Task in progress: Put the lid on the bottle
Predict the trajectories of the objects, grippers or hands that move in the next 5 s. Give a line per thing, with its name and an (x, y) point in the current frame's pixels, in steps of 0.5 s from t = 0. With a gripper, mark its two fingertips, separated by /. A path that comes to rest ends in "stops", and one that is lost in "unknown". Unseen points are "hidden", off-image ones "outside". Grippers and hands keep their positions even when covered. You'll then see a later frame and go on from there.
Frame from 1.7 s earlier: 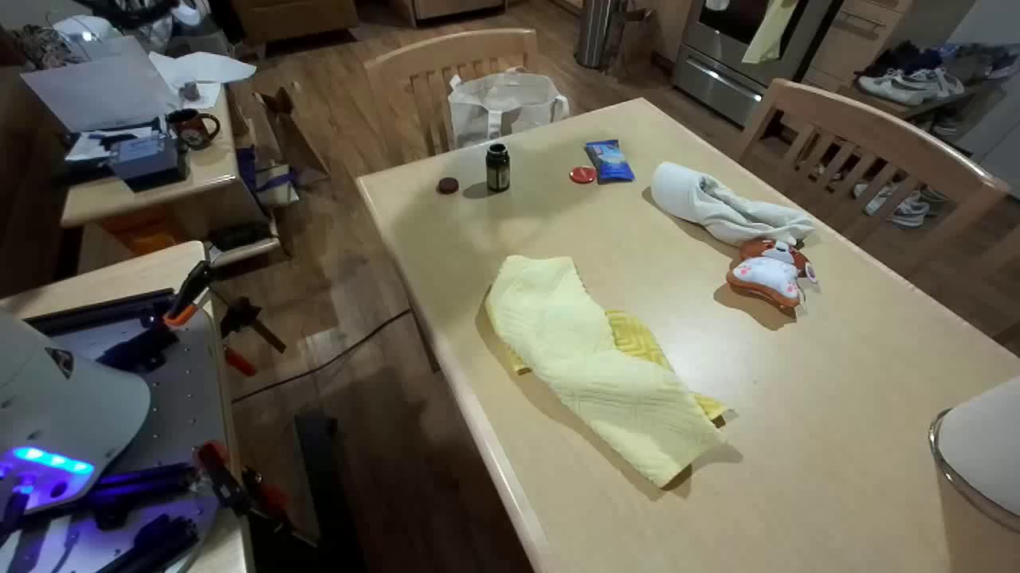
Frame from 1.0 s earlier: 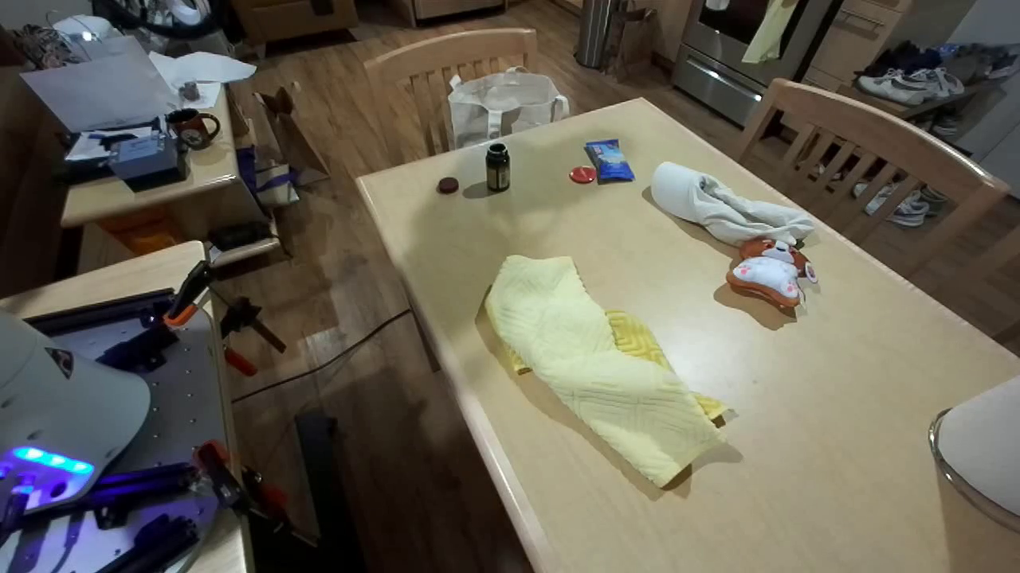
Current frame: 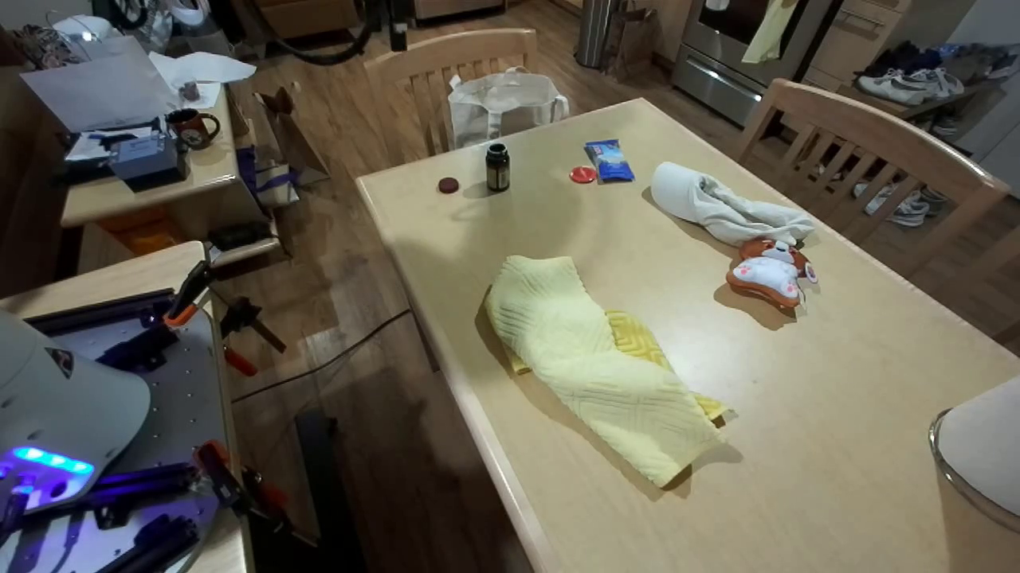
gripper: (399, 49)/(378, 33) (410, 81)/(390, 62) (426, 129)/(409, 105) (420, 166)/(404, 143) (437, 166)/(421, 142) (453, 185)/(438, 161) (458, 184)/(442, 163) (460, 186)/(445, 165) (452, 188)/(442, 170) (451, 186)/(444, 174) (458, 201)/(447, 180)

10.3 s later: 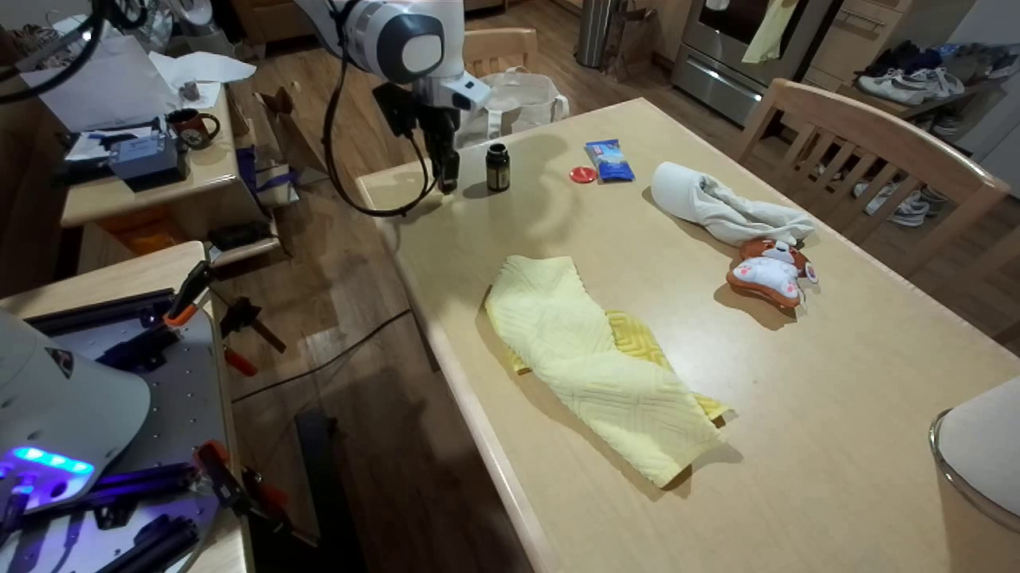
dark brown bottle lid: (448, 185) (449, 182) (462, 162) (471, 137) (489, 115) stops
gripper: (447, 192)/(439, 177) (448, 189)/(442, 178) (462, 170)/(455, 160) (471, 145)/(463, 136) (492, 120)/(484, 112) (491, 114)/(483, 106) (486, 113)/(478, 104) (478, 112)/(471, 103) (481, 111)/(474, 102) (482, 109)/(476, 100) (484, 118)/(478, 109)

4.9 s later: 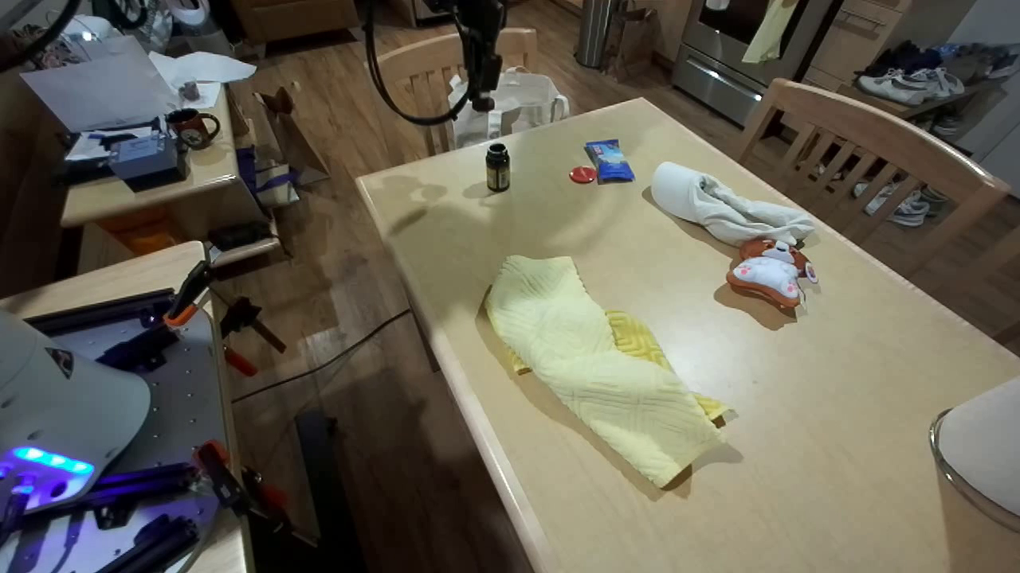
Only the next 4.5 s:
dark brown bottle lid: (483, 103) (489, 124) (491, 127) (489, 134) (488, 140) (491, 140) (494, 141) (498, 145) stops
gripper: (482, 111)/(476, 102) (489, 132)/(483, 123) (489, 137)/(484, 127) (487, 147)/(481, 138) (485, 152)/(479, 143) (491, 148)/(485, 138) (492, 149)/(486, 139) (497, 152)/(491, 142) stops

